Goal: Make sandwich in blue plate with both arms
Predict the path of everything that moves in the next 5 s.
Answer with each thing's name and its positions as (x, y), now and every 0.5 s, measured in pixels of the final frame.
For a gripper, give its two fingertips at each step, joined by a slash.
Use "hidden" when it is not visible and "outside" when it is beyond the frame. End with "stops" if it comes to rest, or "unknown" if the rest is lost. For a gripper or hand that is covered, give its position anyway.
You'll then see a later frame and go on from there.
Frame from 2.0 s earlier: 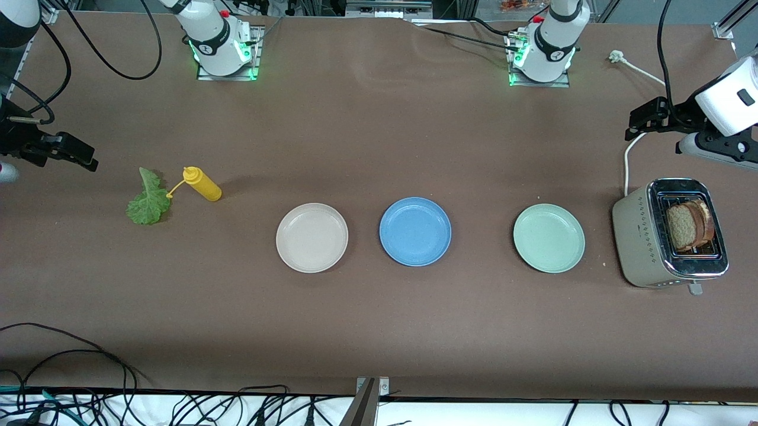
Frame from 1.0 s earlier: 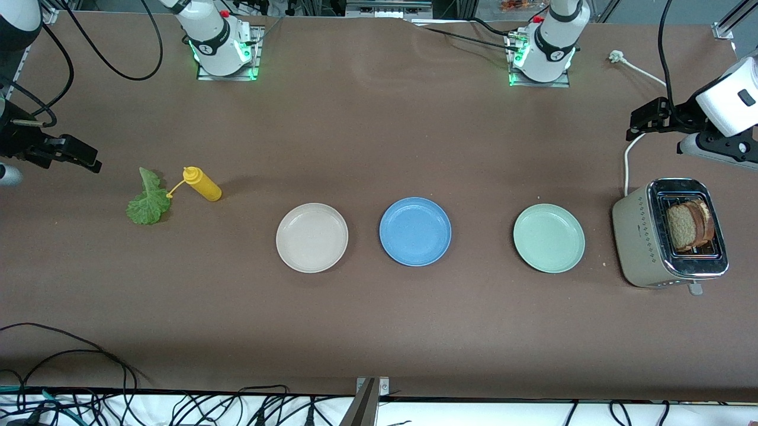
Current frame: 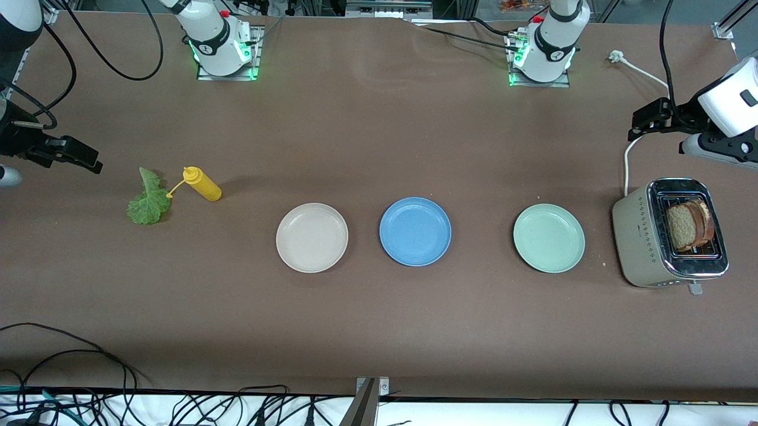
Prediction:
robot's left gripper: (631, 136)/(678, 148) (638, 137)/(685, 148) (638, 137)/(685, 148) (638, 138)/(685, 148) (638, 138)/(685, 148) (638, 138)/(685, 148) (638, 138)/(685, 148) (644, 138)/(691, 148) stops

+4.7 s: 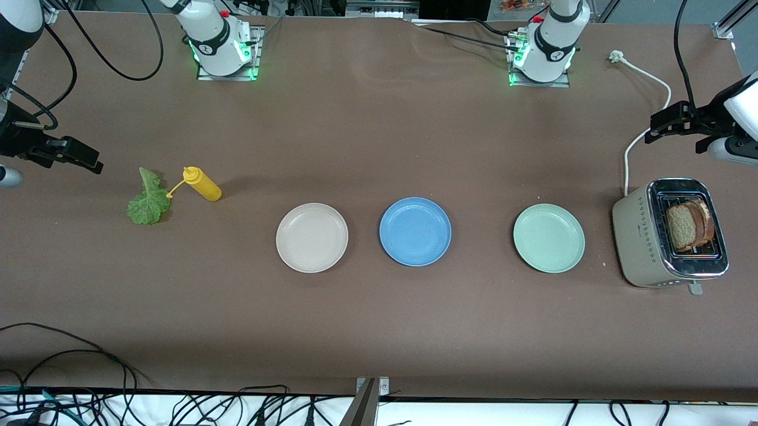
robot's left gripper: (648, 138)/(695, 148) (648, 138)/(695, 148) (648, 138)/(695, 147) (678, 149)/(722, 152) (690, 175)/(735, 176) (673, 206)/(716, 207) (661, 223)/(701, 226) (670, 225)/(708, 229) (660, 227)/(695, 231) (654, 227)/(676, 230) (674, 221)/(679, 222)

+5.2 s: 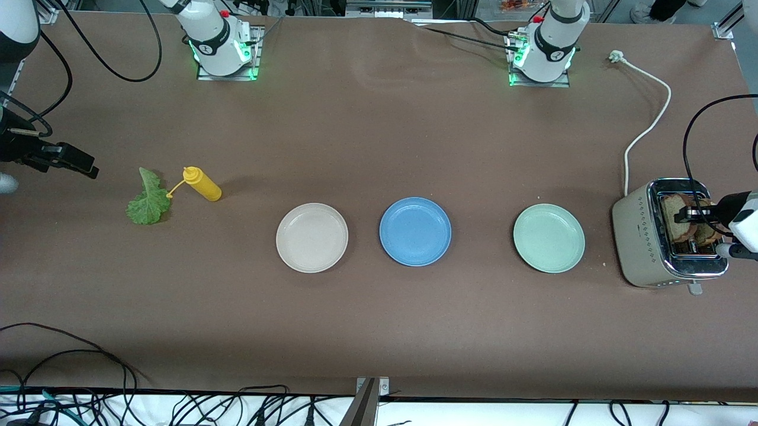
bread slice: (679, 219) (624, 214) (569, 209) (500, 214) (417, 233) (408, 232) (407, 221) (402, 223) (411, 228) stops
blue plate: (415, 231) (415, 231) (415, 231) (415, 231) (415, 231) (415, 231) (408, 225) (399, 225) (409, 227) stops
robot's left gripper: (676, 218)/(682, 218) (701, 203)/(705, 203) (620, 207)/(625, 208) (501, 205)/(504, 206) (422, 231)/(425, 232) (416, 231)/(418, 232) (417, 223)/(419, 224) (413, 223)/(419, 229) (423, 222)/(443, 235) (456, 228)/(484, 242) (526, 245)/(563, 258)
robot's right gripper: (49, 168)/(94, 174) (49, 168)/(94, 174) (49, 168)/(94, 174) (49, 169)/(94, 175) (49, 169)/(94, 175) (49, 169)/(94, 175) (49, 169)/(94, 175) (49, 169)/(94, 175) (49, 169)/(94, 175) (47, 174)/(93, 177) (70, 202)/(114, 201)

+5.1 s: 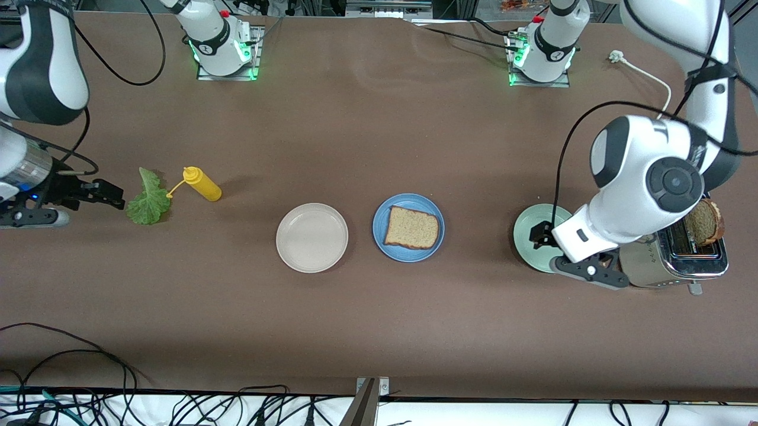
green lettuce leaf: (148, 200) (148, 200) (149, 200) (152, 198) (156, 196) (157, 193) (148, 189) (139, 185) (161, 184) (235, 190) (305, 202)
robot's left gripper: (537, 244)/(577, 255) (584, 224)/(628, 228) (598, 225)/(641, 226) (596, 218)/(640, 220) (596, 217)/(640, 218) (597, 216)/(641, 218) (599, 214)/(642, 215) (618, 209)/(661, 208) stops
robot's right gripper: (78, 206)/(120, 206) (97, 213)/(134, 209) (124, 214)/(156, 209) (133, 205)/(158, 200) (149, 196)/(152, 196) (149, 197)/(150, 197) (125, 197)/(126, 197) (102, 191)/(104, 191) (150, 184)/(151, 184) (224, 186)/(225, 186) (294, 199)/(295, 199)

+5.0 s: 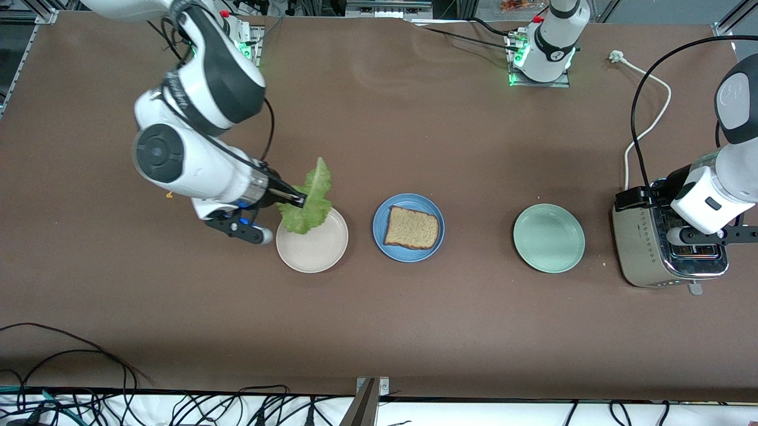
green lettuce leaf: (308, 202) (361, 221) (391, 227) (411, 226) stops
robot's left gripper: (618, 206)/(661, 205) (631, 207)/(674, 204) (631, 205)/(674, 203) (641, 205)/(683, 201) (644, 204)/(686, 201) (643, 199)/(686, 196) (636, 183)/(680, 179) (619, 166)/(665, 166) (611, 140)/(657, 142) (602, 140)/(648, 143) (604, 141)/(650, 143)
robot's right gripper: (297, 199)/(298, 200) (350, 216)/(352, 216) (381, 222)/(382, 223) (402, 220)/(403, 220) (404, 225)/(405, 225) (403, 225)/(404, 225) (402, 225)/(404, 226) (393, 224)/(408, 231) (362, 227)/(389, 243) (282, 206)/(316, 219) (169, 190)/(208, 191)

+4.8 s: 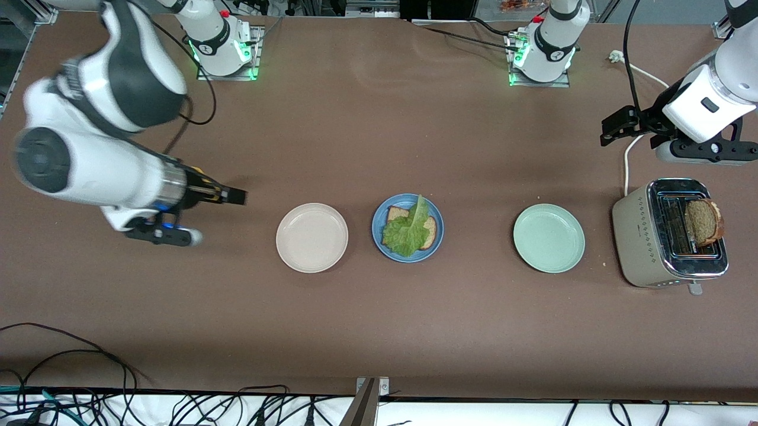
robot's right gripper: (204, 194)/(243, 199) (111, 189)/(151, 180) (72, 194)/(108, 178) (104, 199)/(135, 178) (127, 202)/(151, 177) (132, 200)/(152, 172) (149, 196)/(164, 166) (158, 195)/(171, 166) (171, 197)/(182, 168) (179, 202)/(189, 174) (191, 205)/(200, 177)

